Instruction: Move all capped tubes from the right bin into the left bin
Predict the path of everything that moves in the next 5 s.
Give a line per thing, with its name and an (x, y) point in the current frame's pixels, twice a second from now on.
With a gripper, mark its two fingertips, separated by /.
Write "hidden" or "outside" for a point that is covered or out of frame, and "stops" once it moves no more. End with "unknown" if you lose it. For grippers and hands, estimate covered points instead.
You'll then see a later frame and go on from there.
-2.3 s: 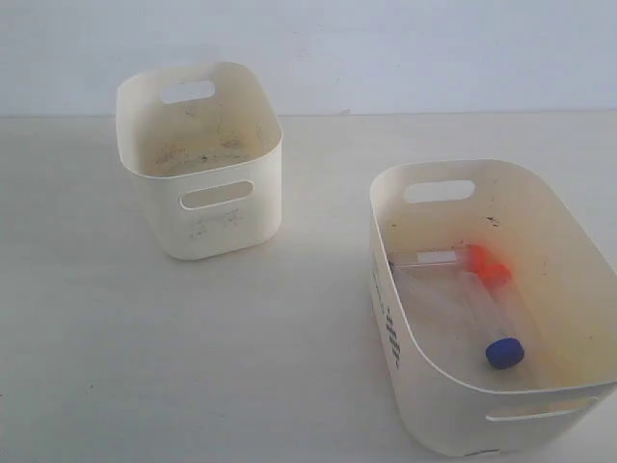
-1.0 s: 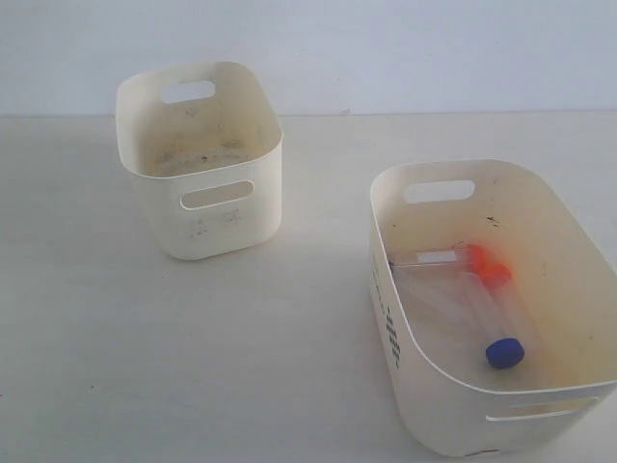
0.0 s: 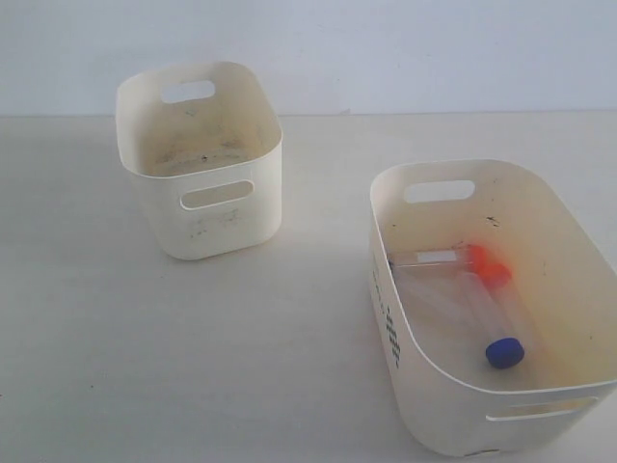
robot's right gripper: outside outside (495, 236)/(490, 209) (479, 260)/(470, 235) (460, 296)/(441, 244) (446, 300)/(427, 247) (436, 302)/(418, 251) (438, 306)/(423, 254) (437, 301)/(426, 269) (443, 311)/(424, 258) (438, 304)/(420, 246)

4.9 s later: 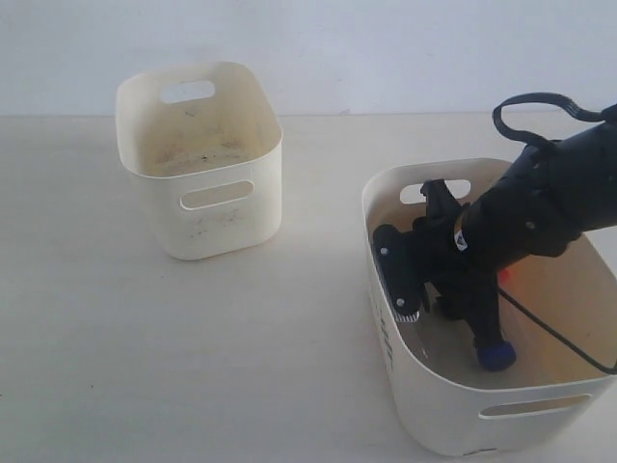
labelled orange-capped tube: hidden hidden hidden hidden hidden hidden (416, 58) (280, 53) (189, 67) (196, 133) (206, 182)
blue-capped tube: (482, 323) (481, 323) (479, 320) (487, 318) (487, 330) (487, 337) stops
orange-capped tube: (513, 312) (513, 311) (511, 310) (511, 311) (514, 320) (516, 325) stops
robot's right gripper: (439, 308)/(421, 254) (440, 307)/(421, 242) (430, 296)/(419, 257) (425, 286)/(418, 260) (449, 276)/(441, 248) (467, 222)/(463, 190) (407, 64)/(432, 31) outside (163, 36)/(194, 31) (151, 72)/(217, 59) (418, 125)/(460, 111)

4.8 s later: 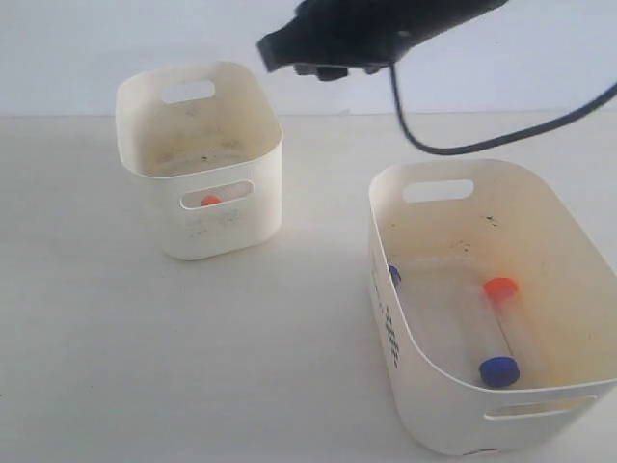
blue-capped tube: (487, 337) (487, 337) (487, 337) (487, 337) (485, 337) (467, 336) (447, 335) (447, 335) (447, 335) (447, 335) (469, 336)
robot's right gripper: (296, 61)/(337, 47) (462, 164)/(509, 153) (470, 283)/(520, 283) (434, 280)/(504, 282) (411, 331)/(498, 323) (433, 323)/(502, 316) (435, 316)/(502, 306) (432, 290)/(500, 279) (440, 310)/(506, 296) (448, 332)/(512, 316) (437, 347)/(498, 332)

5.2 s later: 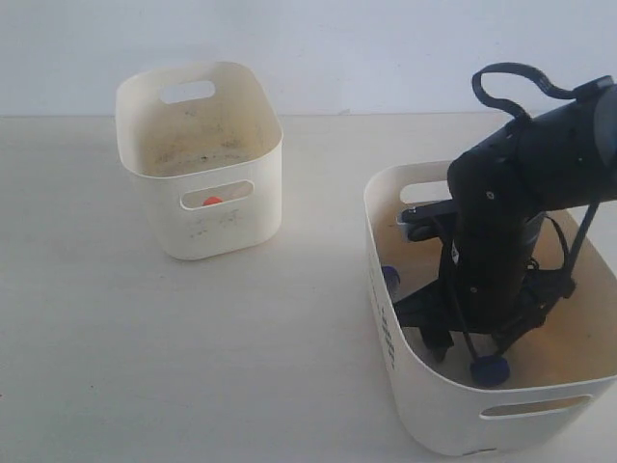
blue-capped tube: (479, 337) (478, 286) (476, 235) (375, 154) (237, 84) (220, 125) hidden hidden hidden hidden hidden
robot's right gripper: (437, 352)/(497, 338) (452, 354)/(483, 347) (448, 284)/(482, 278) (364, 35)/(398, 43) (206, 52)/(237, 61) (168, 74)/(242, 85) (250, 46)/(251, 46) (488, 146)/(489, 146) (509, 250)/(509, 250) (469, 305)/(489, 301) (456, 275)/(476, 271)

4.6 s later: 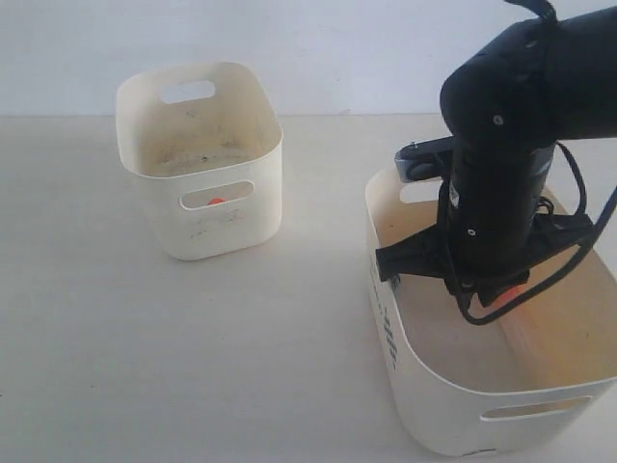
orange-capped tube: (516, 325) (516, 325) (516, 325) (516, 325) (516, 325) (516, 325) (516, 325) hidden (501, 320) hidden hidden
cream bin with checkered print: (492, 307) (493, 307) (495, 307) (495, 307) (495, 307) (496, 306) (496, 306) (503, 302) (500, 302) (496, 301) (492, 301)
robot's right gripper: (467, 303)/(487, 299) (458, 264)/(477, 260) (483, 299)/(502, 294) (455, 310)/(540, 287) (475, 333)/(551, 309) (478, 346)/(552, 320) (478, 358)/(550, 331) (508, 356)/(540, 342) (499, 359)/(545, 338) (507, 351)/(534, 339) (497, 343)/(524, 332)

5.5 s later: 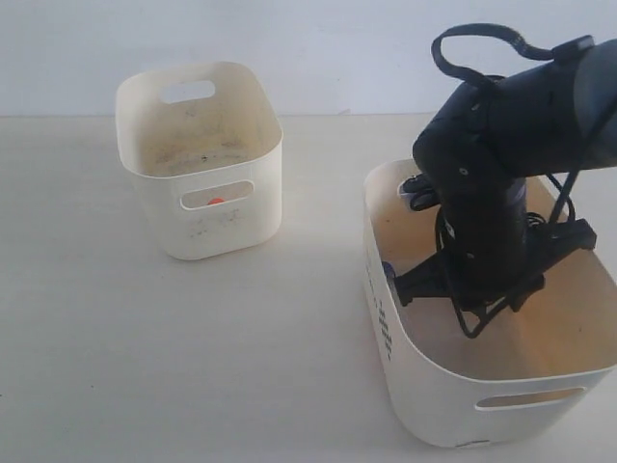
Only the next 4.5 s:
orange-capped tube: hidden hidden (360, 111) (286, 142) (212, 173) (198, 179) stops
robot's right gripper: (482, 311)/(511, 302) (467, 228)/(499, 222) (302, 30)/(331, 39) (174, 79)/(212, 84) (259, 78)/(259, 77) (421, 157)/(421, 157) (474, 195)/(475, 195) (466, 249)/(466, 249) (433, 269)/(433, 269) (425, 269)/(425, 269)

